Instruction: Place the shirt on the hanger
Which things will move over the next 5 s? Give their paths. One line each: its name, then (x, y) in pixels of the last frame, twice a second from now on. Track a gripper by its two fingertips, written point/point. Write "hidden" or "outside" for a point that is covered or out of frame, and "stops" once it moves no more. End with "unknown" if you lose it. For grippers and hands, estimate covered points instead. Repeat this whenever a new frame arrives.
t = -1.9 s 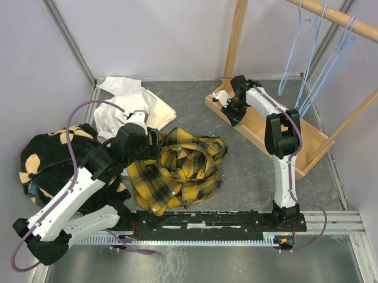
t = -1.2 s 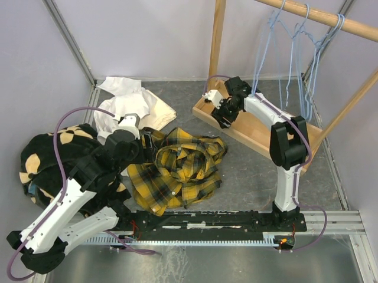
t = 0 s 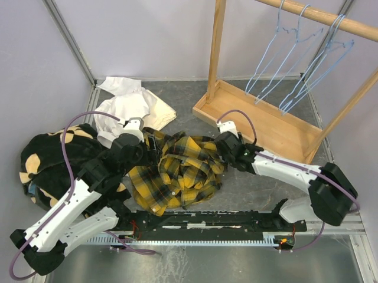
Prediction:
wooden clothes rack: (282, 96) (282, 96) (282, 96) (282, 86) (281, 78) stops
light blue wire hanger: (318, 67) (307, 62) (313, 65) (314, 55) (311, 35) (319, 37) (319, 37) (315, 37) stops
light blue wire hanger: (269, 50) (265, 50) (262, 46) (269, 43) (259, 28) (266, 32) (264, 31) (262, 30) (265, 31) stops
light blue wire hanger: (289, 57) (284, 52) (281, 54) (289, 50) (278, 33) (286, 35) (284, 34) (280, 33) (285, 35) stops
light blue wire hanger: (312, 64) (298, 58) (305, 60) (308, 51) (307, 34) (314, 35) stops
robot's left gripper: (144, 151)/(161, 151) (150, 149)/(166, 150) (150, 149)/(166, 150) (149, 150)/(165, 150) (150, 149)/(166, 149) (147, 143)/(165, 144) (146, 144)/(163, 146) (149, 143)/(166, 149) (149, 146)/(166, 151) (148, 150)/(165, 153) (148, 149)/(165, 151)
robot's right gripper: (225, 153)/(238, 149) (258, 159)/(265, 162) (267, 161)/(274, 165) (270, 148)/(277, 152) (271, 132)/(280, 136) (270, 131)/(280, 137) (254, 146)/(266, 150) (230, 148)/(243, 144) (196, 179)/(208, 167) (200, 176)/(210, 168) (207, 158)/(207, 158)

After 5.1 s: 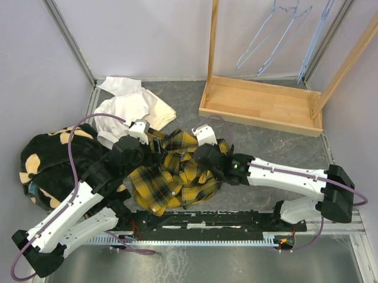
yellow plaid shirt: (178, 170) (177, 170) (177, 170) (177, 170) (180, 167) (187, 163) (193, 159) (194, 163) stops
robot's left gripper: (150, 150)/(167, 152) (158, 154)/(171, 157) (165, 157)/(165, 157) (167, 155)/(167, 155) (173, 123)/(173, 123) (177, 47)/(177, 47) (171, 107)/(171, 107) (170, 143)/(170, 143) (166, 144)/(175, 146) (155, 138)/(171, 140) (152, 138)/(169, 139)
robot's right gripper: (207, 154)/(207, 154) (204, 146)/(204, 146) (202, 148)/(205, 147) (209, 156)/(214, 154) (213, 128)/(213, 128) (244, 42)/(244, 42) (226, 103)/(226, 103) (219, 134)/(219, 134) (214, 134)/(225, 130) (222, 147)/(242, 140) (241, 122)/(262, 117)

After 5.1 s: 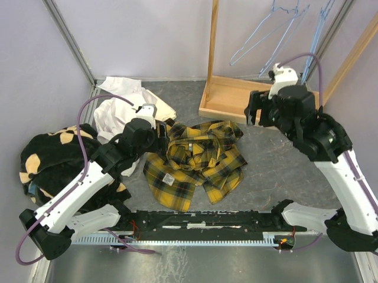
robot's left gripper: (152, 137)/(168, 139) (150, 139)/(167, 140) (151, 140)/(167, 141) (152, 141)/(168, 143) (152, 142)/(167, 143) (152, 142)/(167, 144) (150, 143)/(166, 145) stops
robot's right gripper: (246, 111)/(268, 108) (273, 58)/(295, 60) (314, 54)/(335, 59) (320, 42)/(331, 48) (317, 39)/(325, 44) (314, 43)/(321, 47) (309, 44)/(318, 49) (315, 40)/(325, 45) (321, 41)/(327, 44) (314, 47)/(320, 50) (312, 50)/(313, 51)

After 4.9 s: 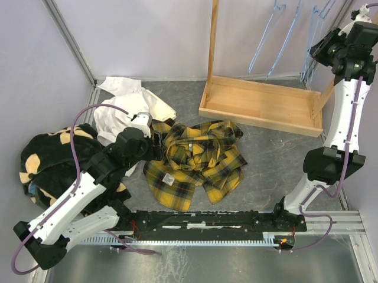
light blue wire hanger: (317, 37) (326, 37) (335, 37) (338, 55) (309, 68) (245, 96) (208, 131) (203, 145) (202, 150) (199, 152) (196, 147)
robot's left gripper: (149, 145)/(165, 147) (149, 145)/(165, 147) (149, 145)/(164, 147) (146, 139)/(161, 142) (142, 134)/(158, 137) (140, 125)/(157, 132) (139, 121)/(156, 132) (156, 126)/(169, 141) (165, 131)/(175, 147) (172, 136)/(177, 146) (175, 150)/(175, 150)
robot's right gripper: (311, 50)/(314, 52) (316, 48)/(316, 48) (324, 46)/(324, 46) (320, 74)/(320, 74) (304, 90)/(304, 90) (250, 122)/(250, 122) (221, 149)/(221, 149) (216, 160)/(216, 160) (214, 164)/(214, 164) (213, 169)/(213, 169) (212, 157)/(212, 157)

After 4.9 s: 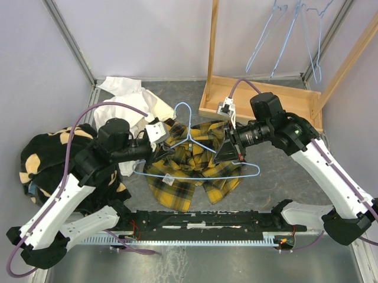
light blue wire hanger: (195, 149) (198, 142) (199, 142) (199, 143) (198, 142) (207, 143) (221, 141) (231, 137) (233, 138) stops
robot's left gripper: (175, 150)/(175, 150) (176, 146)/(176, 146) (178, 147)/(178, 147) (179, 147)/(179, 147) (179, 147)/(179, 147) (170, 136)/(180, 150) (161, 130)/(177, 141) (151, 136)/(170, 141) (148, 142)/(167, 144) (159, 154)/(176, 155) (164, 156)/(177, 157)
robot's right gripper: (212, 162)/(212, 162) (210, 150)/(211, 146) (206, 147)/(208, 137) (201, 143)/(203, 136) (202, 141)/(202, 138) (209, 144)/(209, 144) (225, 140)/(225, 140) (236, 135)/(236, 135) (237, 136)/(237, 136) (236, 138)/(236, 138) (236, 139)/(236, 139)

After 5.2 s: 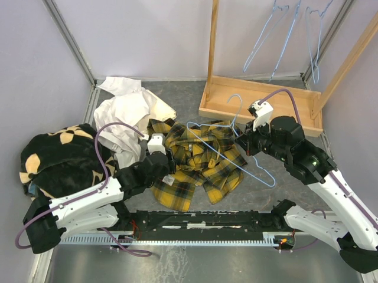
yellow plaid shirt: (194, 163) (194, 163) (194, 163) (194, 163) (194, 163) (194, 163) (194, 163) (194, 162) (194, 160) (194, 158) (193, 150)
light blue wire hanger: (232, 141) (234, 141) (244, 143) (246, 155) (243, 158) (241, 148) (245, 147) (224, 139) (212, 130) (205, 123) (205, 119)
robot's left gripper: (165, 160)/(176, 160) (167, 155)/(167, 155) (170, 144)/(170, 144) (173, 143)/(173, 143) (174, 137)/(174, 137) (175, 137)/(175, 137) (176, 139)/(176, 139) (181, 129)/(181, 129) (185, 119)/(185, 119) (190, 117)/(190, 117) (202, 120)/(202, 120)
robot's right gripper: (235, 140)/(235, 140) (236, 139)/(236, 139) (248, 140)/(248, 140) (249, 155)/(249, 155) (244, 159)/(244, 159) (243, 148)/(243, 148) (247, 146)/(247, 146) (227, 136)/(227, 136) (217, 134)/(217, 134) (206, 123)/(206, 123) (210, 116)/(210, 116)

